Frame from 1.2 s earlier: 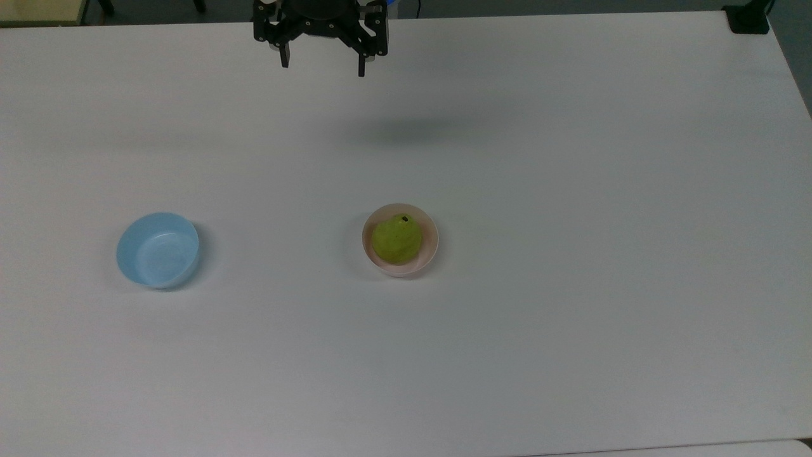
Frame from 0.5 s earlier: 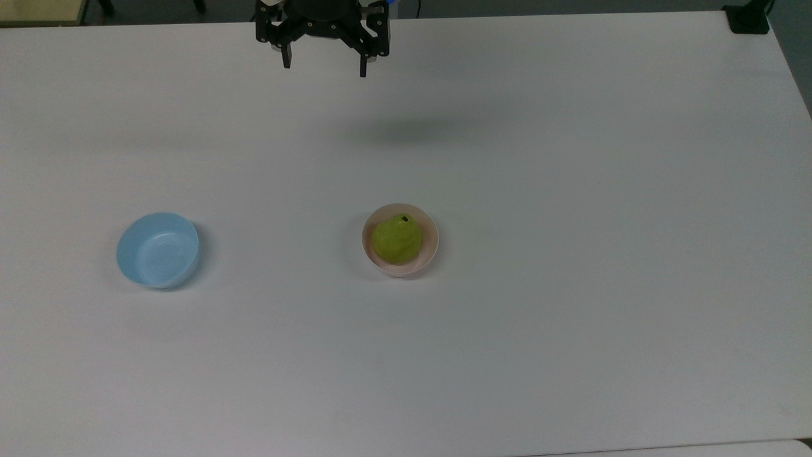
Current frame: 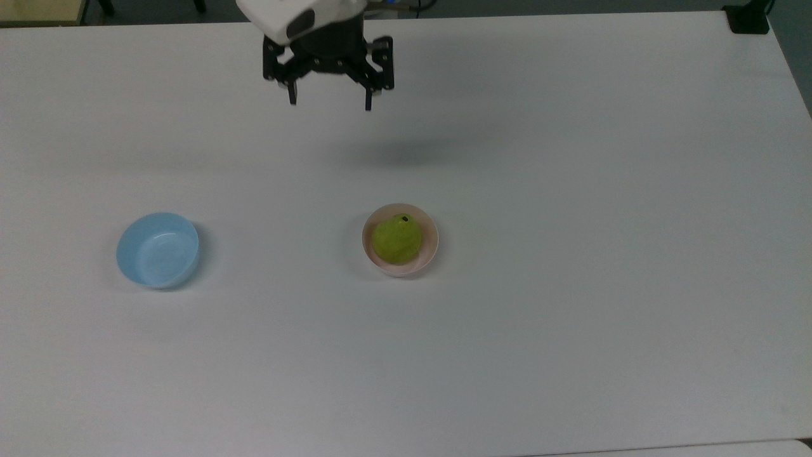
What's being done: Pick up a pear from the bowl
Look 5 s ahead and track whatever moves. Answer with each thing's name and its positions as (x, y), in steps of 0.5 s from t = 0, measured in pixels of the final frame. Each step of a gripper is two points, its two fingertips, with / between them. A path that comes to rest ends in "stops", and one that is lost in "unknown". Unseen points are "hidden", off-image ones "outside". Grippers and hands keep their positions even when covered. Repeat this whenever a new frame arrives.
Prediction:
green pear: (397, 239) (397, 239) (397, 239) (395, 239) (395, 241) (395, 236) (376, 217) (316, 224) (282, 241) (280, 251) (280, 251)
black two-finger gripper: (293, 104)/(368, 110) (332, 166)/(399, 164) (358, 216)/(419, 211) (361, 236)/(418, 230) (369, 246)/(423, 238) (372, 241)/(423, 235) (352, 222)/(405, 217) (289, 227)/(345, 225) (252, 242)/(312, 241) (247, 250)/(311, 248) (244, 203)/(314, 205)

